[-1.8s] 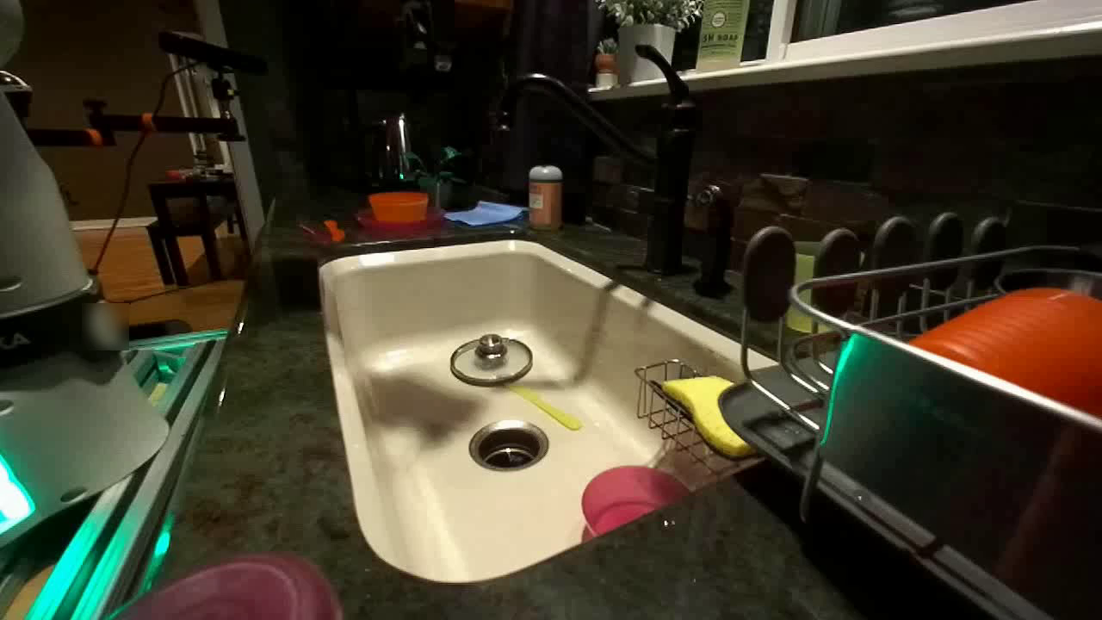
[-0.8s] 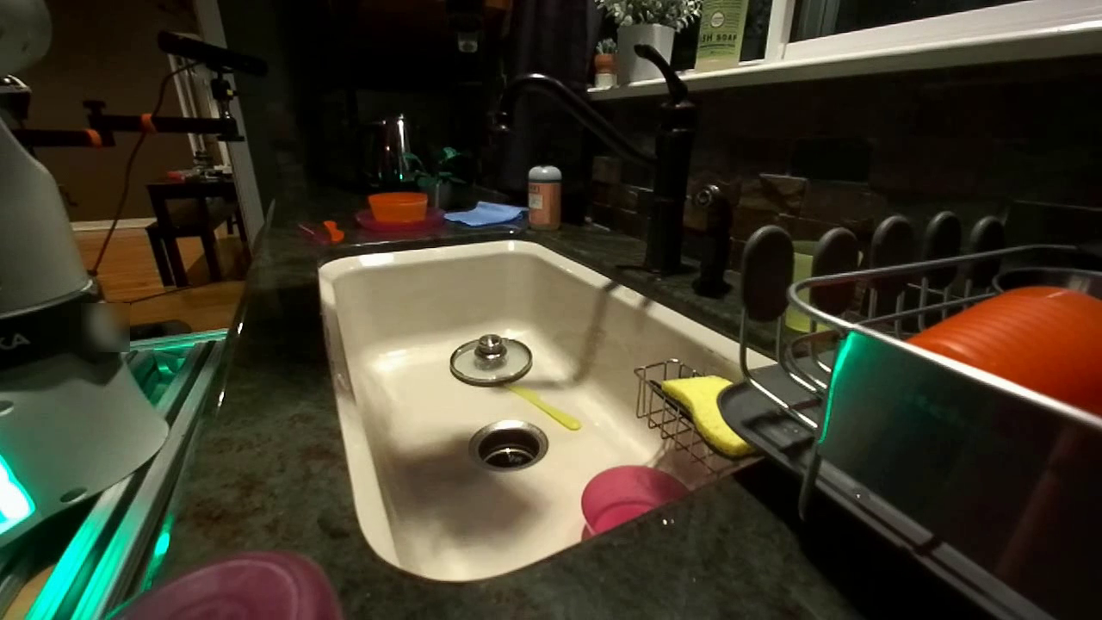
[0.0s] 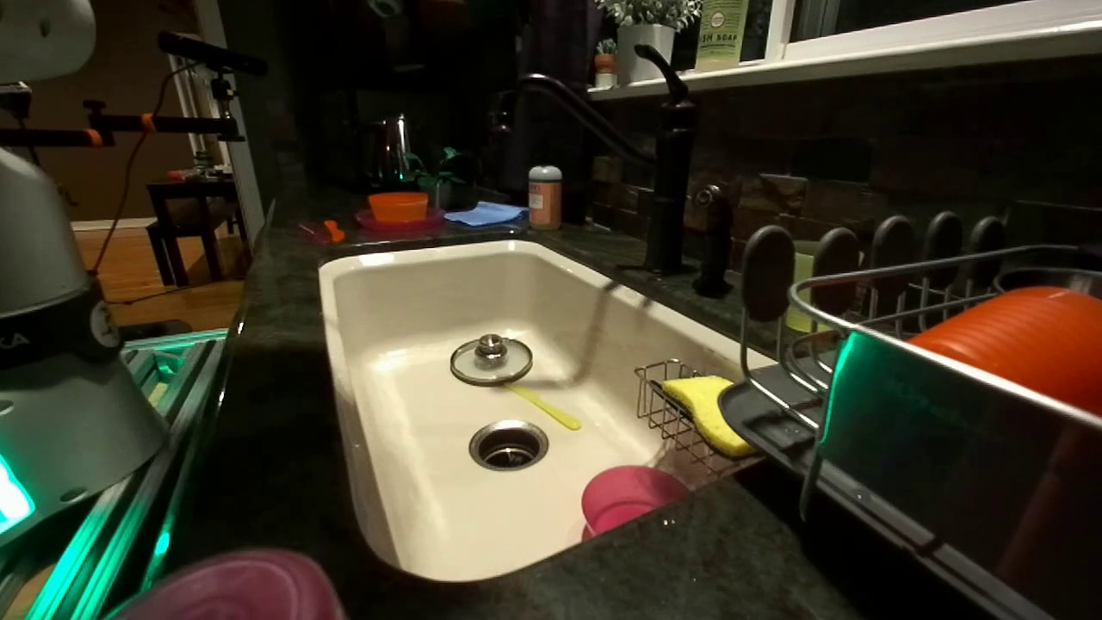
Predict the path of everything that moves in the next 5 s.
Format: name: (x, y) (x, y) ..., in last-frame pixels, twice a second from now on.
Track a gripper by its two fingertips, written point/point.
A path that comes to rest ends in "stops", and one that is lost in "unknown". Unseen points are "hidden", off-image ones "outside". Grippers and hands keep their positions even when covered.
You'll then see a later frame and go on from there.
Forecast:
pink plastic cup: (232, 598) (232, 598) (232, 598) (232, 598) (232, 598) (232, 598) (208, 598) (226, 591) (423, 534) (595, 481) (641, 496)
black two-finger gripper: (382, 15)/(396, 21) (313, 40)/(326, 45) (294, 192)/(329, 196) (252, 436)/(299, 409) (283, 577)/(323, 531) (364, 614)/(390, 598) (185, 618)/(386, 618) (93, 618)/(392, 618) (284, 515)/(551, 507) (467, 429)/(676, 400) (501, 446)/(699, 405)

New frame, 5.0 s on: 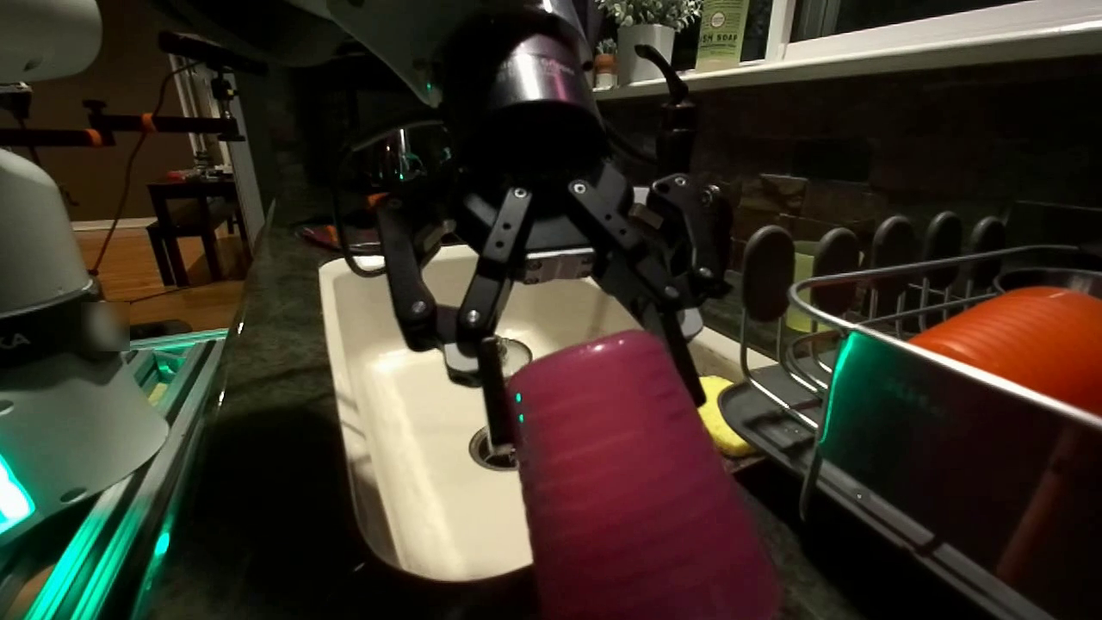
pink plastic cup: (641, 496) (586, 541) (577, 552) hidden hidden hidden hidden hidden hidden hidden (756, 536)
black two-finger gripper: (501, 446)/(699, 405) (464, 532)/(667, 489) (460, 551)/(666, 506) (407, 576)/(654, 530) (384, 605)/(677, 547) (415, 618)/(809, 595) (523, 618)/(906, 595) (548, 618)/(909, 609) (557, 618)/(890, 618) (581, 602)/(860, 585) (607, 562)/(821, 509)

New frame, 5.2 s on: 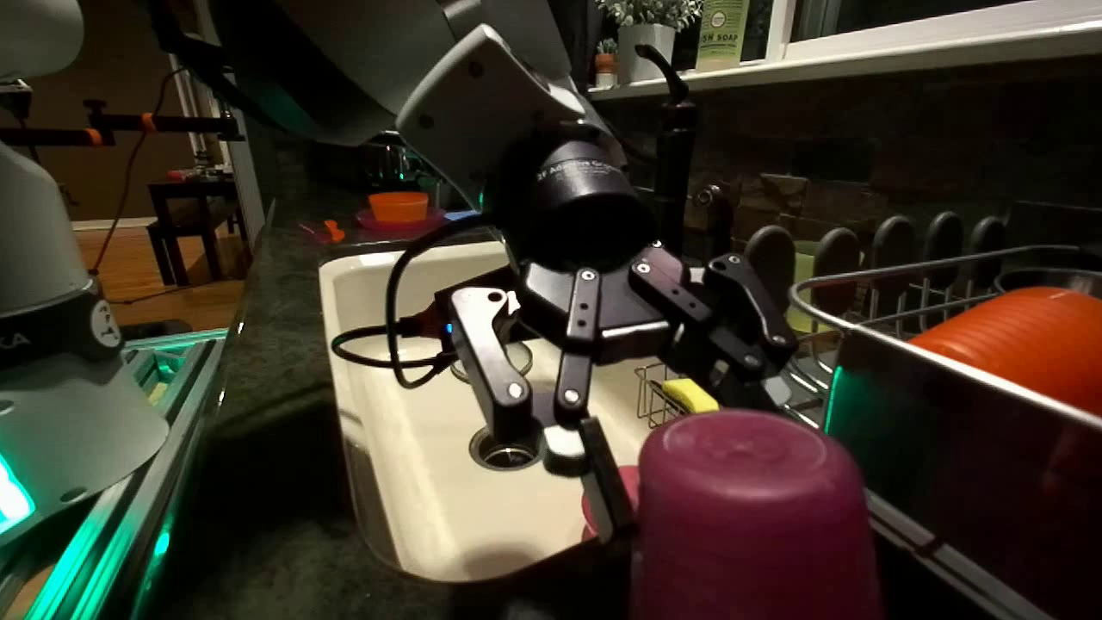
pink plastic cup: (756, 536) (721, 532) (630, 546) (574, 544) (579, 544) (625, 543) (692, 555) (737, 561) hidden hidden hidden
black two-finger gripper: (618, 546)/(806, 479) (592, 537)/(774, 476) (516, 551)/(700, 512) (461, 540)/(672, 525) (470, 542)/(687, 525) (510, 539)/(732, 517) (572, 555)/(801, 539) (611, 560)/(832, 576) (477, 570)/(727, 618) (443, 570)/(678, 618) (421, 588)/(697, 618)

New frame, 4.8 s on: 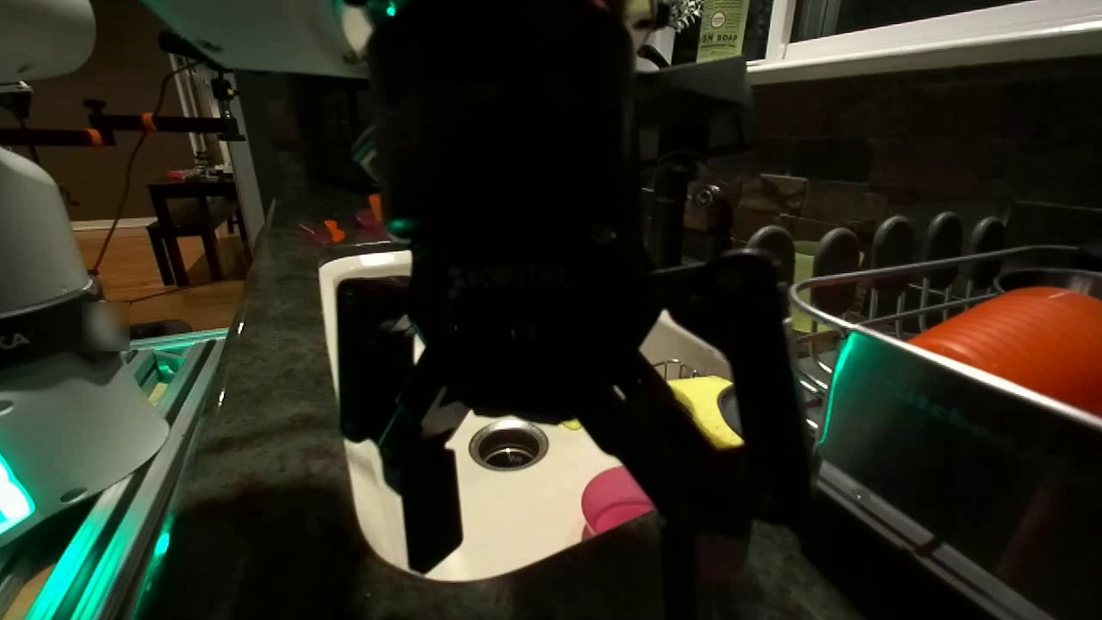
pink plastic cup: hidden hidden hidden hidden hidden hidden (573, 301) (656, 41) hidden hidden hidden
black two-finger gripper: (432, 572)/(684, 618) (403, 612)/(717, 618) (392, 618)/(727, 618) (416, 618)/(672, 618) (476, 618)/(594, 618) (499, 541)/(557, 548) (510, 248)/(557, 251) outside outside outside outside

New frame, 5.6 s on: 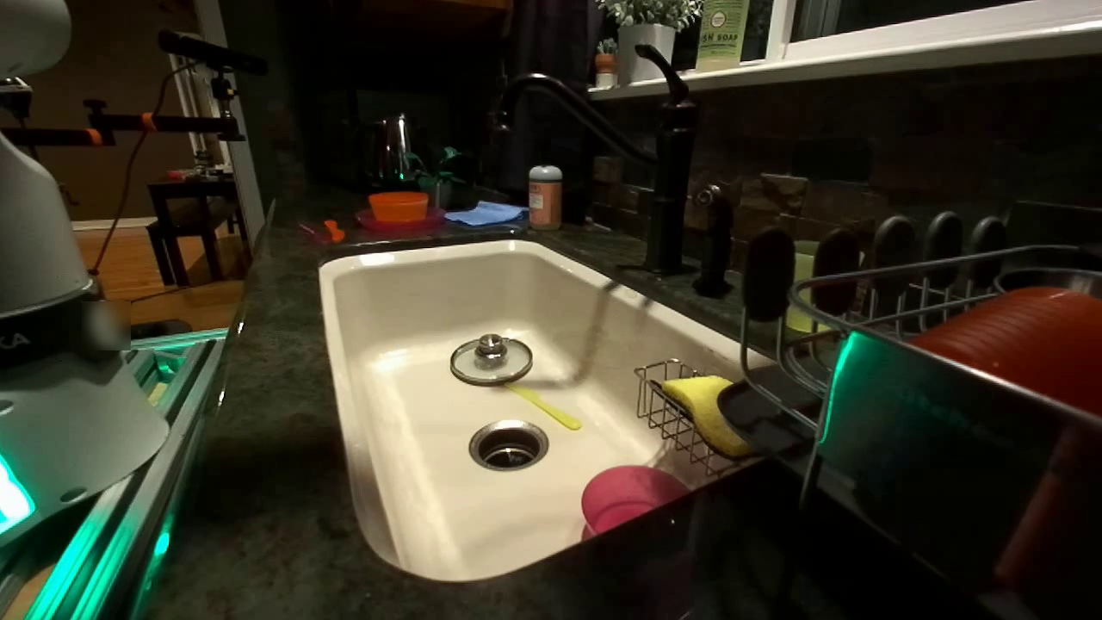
pink plastic cup: hidden hidden hidden (835, 2) (864, 5) (877, 8) (883, 13) stops

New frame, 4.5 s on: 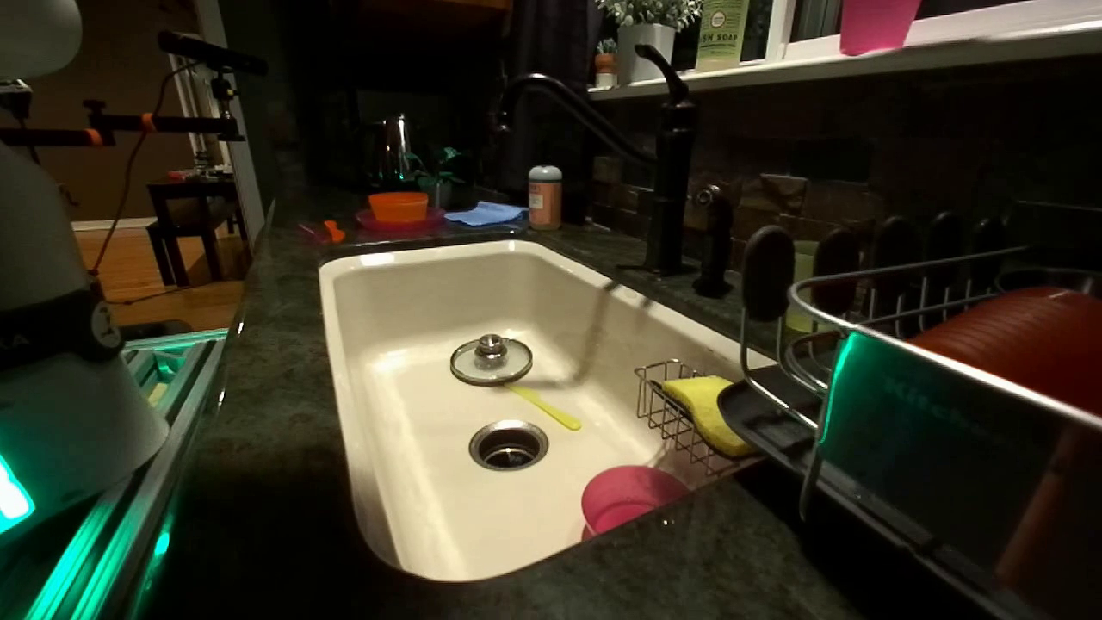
black two-finger gripper: outside outside outside outside (780, 107)/(816, 133) (780, 155)/(810, 186) (783, 204)/(805, 230) (794, 236)/(808, 253) (797, 262)/(811, 279) (799, 285)/(813, 302) (799, 294)/(813, 312)

